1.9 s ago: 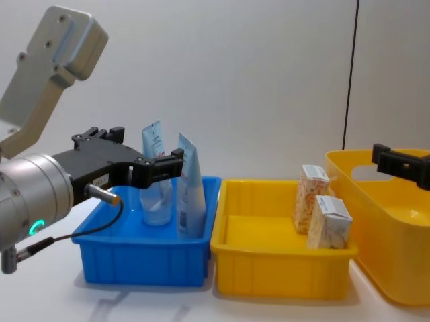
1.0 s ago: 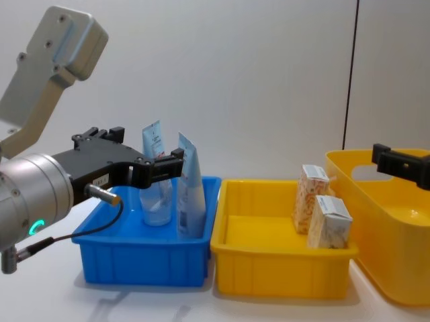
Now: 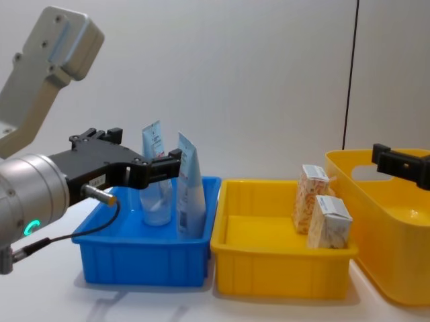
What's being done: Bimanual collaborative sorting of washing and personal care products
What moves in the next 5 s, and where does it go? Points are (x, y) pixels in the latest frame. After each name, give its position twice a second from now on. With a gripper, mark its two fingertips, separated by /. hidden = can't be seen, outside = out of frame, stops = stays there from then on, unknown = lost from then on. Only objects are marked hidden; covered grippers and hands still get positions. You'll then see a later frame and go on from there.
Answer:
light blue and white cleanser tube: (191, 191) (191, 191) (191, 191) (191, 191) (191, 191) (191, 191) (191, 190) (191, 190) (193, 190) (197, 190) (200, 189)
shallow yellow plastic bin: (281, 239) (281, 239) (281, 239) (281, 239) (281, 239) (281, 239) (281, 239) (281, 239) (282, 239) (286, 239) (290, 240)
left gripper: (118, 135)/(177, 157) (102, 140)/(161, 158) (116, 149)/(173, 160) (150, 162)/(203, 170) (155, 166)/(207, 173) (160, 171)/(211, 176) (167, 174)/(217, 177) (176, 175)/(224, 176) (180, 179)/(225, 179) (189, 180)/(220, 181) (198, 181)/(215, 182)

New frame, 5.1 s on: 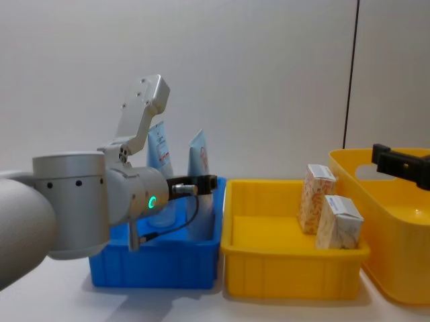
light blue and white cleanser tube: (200, 189) (189, 176) (174, 143) (199, 117) (236, 102) (282, 94) (311, 93) (322, 91) stops
left gripper: (200, 181)/(214, 182) (185, 163)/(198, 163) (173, 132)/(182, 131) (197, 106)/(207, 104) (234, 90)/(244, 87) (279, 80)/(289, 76) (306, 76)/(316, 72) (316, 74)/(327, 70) (320, 74)/(331, 70) stops
right gripper: (378, 153)/(429, 142) (378, 153)/(429, 142) (378, 153)/(429, 142) (378, 153)/(429, 142) (374, 150)/(429, 140) (367, 146)/(427, 137) (352, 129)/(411, 122) (347, 139)/(402, 125) (340, 146)/(390, 125) (325, 152)/(370, 128) (309, 156)/(352, 131)

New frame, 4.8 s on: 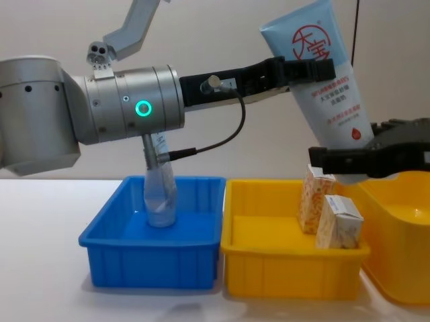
light blue and white cleanser tube: (325, 91) (325, 91) (325, 91) (327, 90) (346, 88) (398, 77) (427, 23) hidden hidden hidden hidden
left gripper: (321, 74)/(332, 69) (321, 74)/(332, 69) (321, 74)/(332, 69) (317, 78)/(338, 66) (309, 82)/(345, 62) stops
right gripper: (312, 156)/(356, 131) (304, 155)/(346, 131) (307, 150)/(335, 135) (309, 148)/(333, 136) (327, 141)/(352, 130) (378, 126)/(406, 117) outside outside outside outside outside

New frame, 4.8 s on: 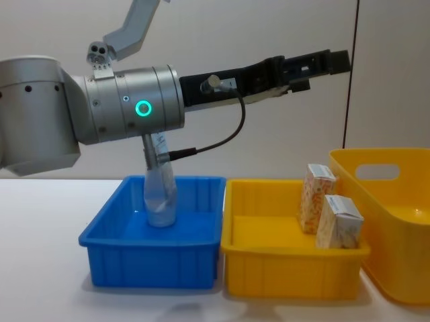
light blue and white cleanser tube: hidden hidden (417, 217) (412, 230) (413, 231) (413, 231) (413, 231) (413, 231) (413, 231) (413, 231) hidden
left gripper: (307, 84)/(347, 61) (307, 84)/(347, 61) (307, 84)/(347, 61) (301, 91)/(341, 71) (272, 114)/(317, 104) (232, 131)/(282, 133) (193, 140)/(245, 150) (162, 143)/(216, 160) (143, 139)/(199, 158) (123, 134)/(182, 156) (120, 134)/(179, 156)
right gripper: outside outside (424, 111)/(429, 111) (420, 107)/(429, 107) (402, 122)/(429, 119) (388, 139)/(429, 131) (381, 148)/(429, 138) (370, 158)/(424, 148) (352, 172)/(409, 161) (333, 185)/(394, 175) (318, 213)/(380, 201)

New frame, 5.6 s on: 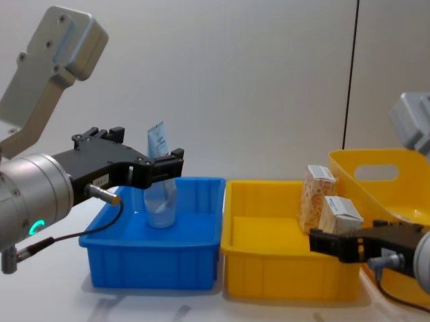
white and beige soap box: (339, 229) (339, 229) (339, 229) (339, 229) (339, 229) (339, 229) (339, 229) (337, 228) (334, 227) (327, 210) (335, 155)
right gripper: (314, 237)/(377, 226) (313, 242)/(378, 231) (317, 233)/(382, 224) (319, 227)/(386, 220) (315, 225)/(382, 219) (306, 223)/(372, 216) (307, 222)/(372, 215) (315, 220)/(366, 215) (325, 217)/(357, 214) (329, 197)/(351, 195) (343, 137)/(364, 136)

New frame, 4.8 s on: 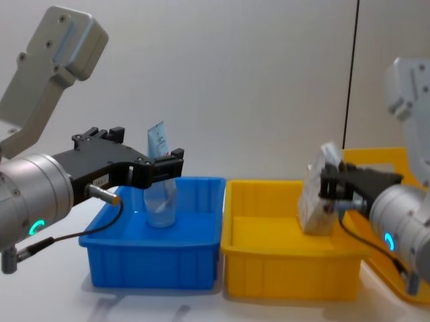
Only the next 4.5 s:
white and beige soap box: (322, 188) (354, 105) (379, 38) hidden hidden hidden hidden hidden hidden hidden
right gripper: (328, 172)/(349, 170) (367, 85)/(386, 84) (398, 15)/(415, 16) outside outside outside outside outside outside (427, 149)/(429, 144)

